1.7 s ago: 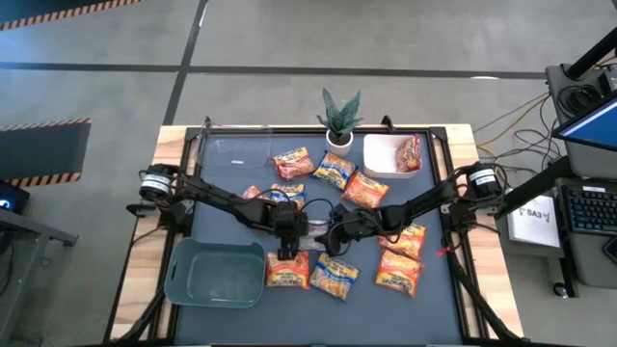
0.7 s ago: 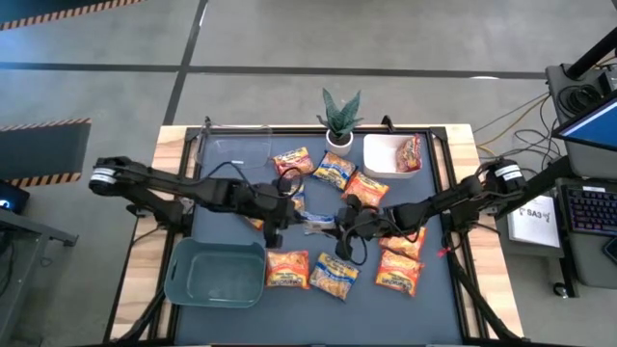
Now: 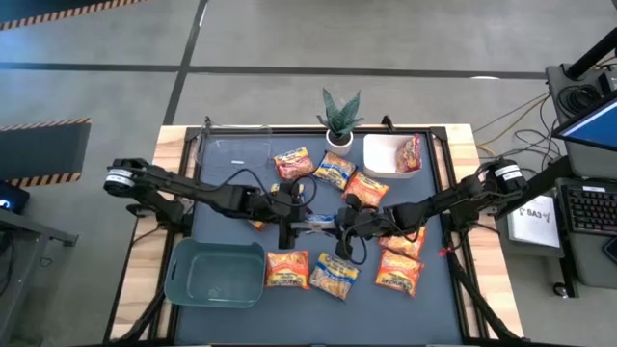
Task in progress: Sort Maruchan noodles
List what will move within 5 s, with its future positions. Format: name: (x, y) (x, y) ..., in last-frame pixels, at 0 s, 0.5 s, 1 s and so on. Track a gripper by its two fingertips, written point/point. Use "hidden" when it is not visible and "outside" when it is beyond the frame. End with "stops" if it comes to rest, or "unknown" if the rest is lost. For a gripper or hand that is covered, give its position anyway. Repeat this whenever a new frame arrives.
blue and white noodle packet: (316, 223) (316, 223) (315, 223) (297, 230) (256, 234) (200, 254) (190, 268) (190, 278) (195, 279) (201, 274) (206, 272)
robot's left gripper: (312, 212)/(311, 228) (316, 216)/(316, 227) (315, 218)/(315, 225) (295, 227)/(294, 235) (248, 227)/(248, 234) (199, 253)/(203, 258) (189, 256)/(194, 262) (192, 272)/(197, 279) (197, 269)/(202, 278) (193, 259)/(198, 269) (196, 255)/(200, 264)
robot's right gripper: (322, 228)/(324, 222) (322, 228)/(323, 222) (321, 229)/(323, 220) (328, 217)/(331, 202) (331, 210)/(335, 194) (329, 204)/(334, 189) (328, 207)/(332, 191) stops

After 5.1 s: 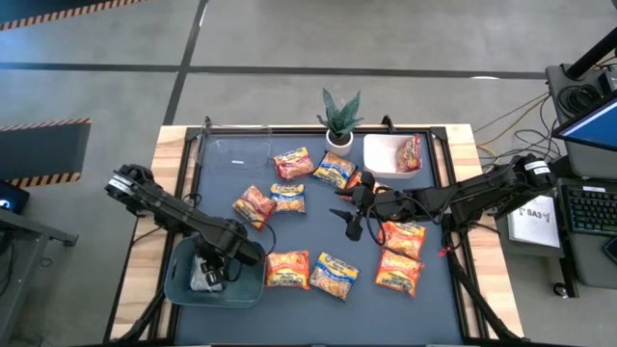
robot's left gripper: (200, 256)/(202, 265) (218, 264)/(219, 272) (270, 220)/(270, 225) (269, 210)/(270, 214) (272, 204)/(272, 208) (272, 205)/(273, 209) (272, 205)/(273, 209) (272, 205)/(273, 209) (273, 205)/(274, 209) (275, 216)/(276, 220) (281, 229)/(281, 233)
robot's right gripper: (330, 209)/(335, 194) (330, 209)/(335, 194) (326, 210)/(331, 197) (319, 217)/(324, 203) (319, 239)/(323, 226) (305, 249)/(308, 237) (293, 260)/(293, 248) (294, 258)/(295, 249) (296, 252)/(296, 251) (316, 219)/(316, 219) (285, 253)/(285, 253)

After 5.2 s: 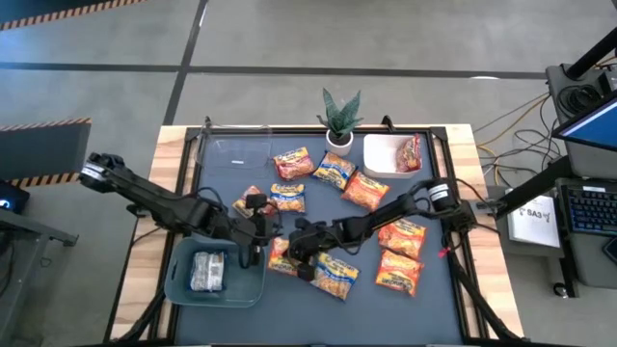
blue and white noodle packet: (207, 271) (207, 271) (208, 268) (256, 284) (256, 284) (255, 283) (253, 282) (248, 279) stops
green plastic bin: (215, 273) (215, 273) (222, 265) (229, 293) (229, 293) (228, 290) (225, 285) (219, 278) stops
orange noodle packet: (290, 258) (304, 237) stops
robot's left gripper: (283, 229)/(283, 233) (284, 232)/(284, 236) (294, 237)/(294, 238) (289, 236)/(289, 236) (274, 237)/(274, 237) (225, 275)/(225, 275) (209, 274)/(209, 274) (210, 256)/(210, 256) (270, 253)/(270, 253) (298, 231)/(298, 231) (297, 236)/(297, 236)
robot's right gripper: (284, 255)/(284, 255) (305, 234)/(305, 234) (328, 239)/(328, 239) (327, 239)/(327, 239) (327, 239)/(327, 239) (326, 236)/(326, 236) (326, 235)/(326, 235) (326, 235)/(326, 235) (327, 234)/(327, 234) (338, 233)/(338, 233) (335, 234)/(336, 233)

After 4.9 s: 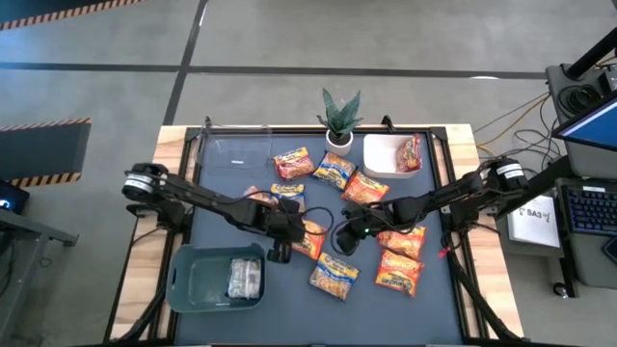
orange noodle packet: (304, 237) (304, 237) (305, 238) (304, 239) (303, 240) (303, 239) (304, 237) (307, 234) (310, 231) stops
robot's left gripper: (297, 236)/(297, 236) (293, 236)/(293, 236) (292, 238)/(292, 238) (292, 239)/(292, 239) (294, 239)/(294, 239) (295, 238)/(295, 238) (300, 227)/(300, 227) (293, 216)/(292, 229) (300, 215)/(299, 233) (305, 222)/(304, 231) (305, 223)/(304, 229)
robot's right gripper: (337, 234)/(337, 234) (332, 236)/(338, 231) (320, 240)/(328, 233) (307, 238)/(313, 231) (305, 239)/(309, 234) (306, 237)/(308, 235) (307, 236)/(307, 233) (322, 232)/(322, 228) stops

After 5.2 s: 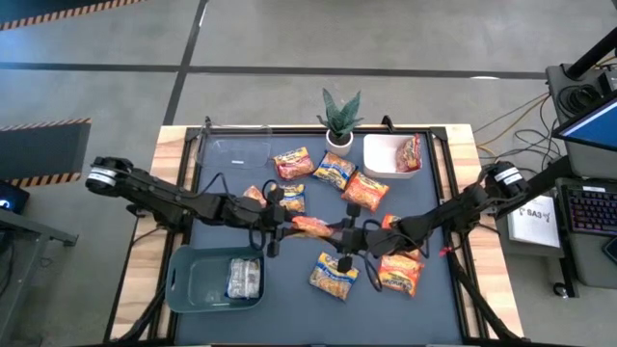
orange noodle packet: (311, 227) (310, 220) (290, 186) (249, 139) (218, 137) (224, 140) (238, 149) (245, 151) (250, 151) (255, 151) (258, 149)
robot's left gripper: (305, 223)/(304, 229) (300, 216)/(301, 221) (285, 187)/(288, 193) (238, 137)/(243, 141) (220, 135)/(224, 138) (220, 135)/(224, 137) (239, 142)/(243, 144) (243, 142)/(247, 144) (252, 141)/(258, 144) (255, 139)/(261, 142) (266, 137)/(270, 141)
robot's right gripper: (319, 235)/(320, 227) (322, 230)/(325, 216) (327, 210)/(331, 197) (326, 196)/(331, 183) (329, 185)/(335, 173) stops

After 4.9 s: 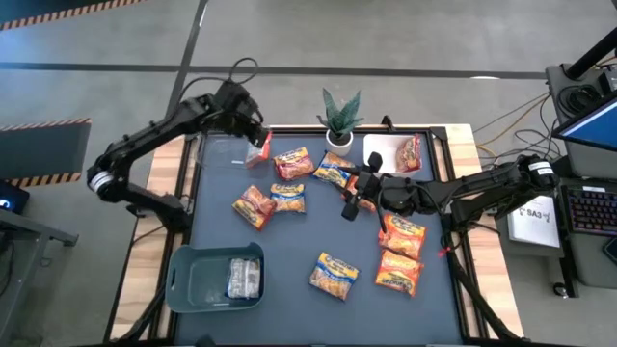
blue and yellow noodle packet: (287, 198) (287, 198) (287, 198) (287, 198) (287, 198) (287, 198) (286, 200) (294, 206) (332, 225) stops
robot's left gripper: (259, 131)/(265, 134) (285, 185)/(287, 193) (281, 207)/(281, 216) (277, 207)/(278, 216) (273, 206)/(274, 215) (273, 206)/(274, 215) (274, 206)/(275, 215) (283, 203)/(284, 212) (290, 206)/(291, 215) (309, 224)/(309, 233) (321, 229)/(321, 235)
robot's right gripper: (331, 181)/(337, 169) (332, 182)/(338, 170) (331, 197)/(337, 187) (315, 197)/(321, 188) (301, 197)/(310, 190) (301, 192)/(309, 187) (296, 193)/(302, 189) (306, 196)/(306, 196) (339, 214)/(339, 214) (348, 211)/(348, 211) (352, 225)/(352, 225)

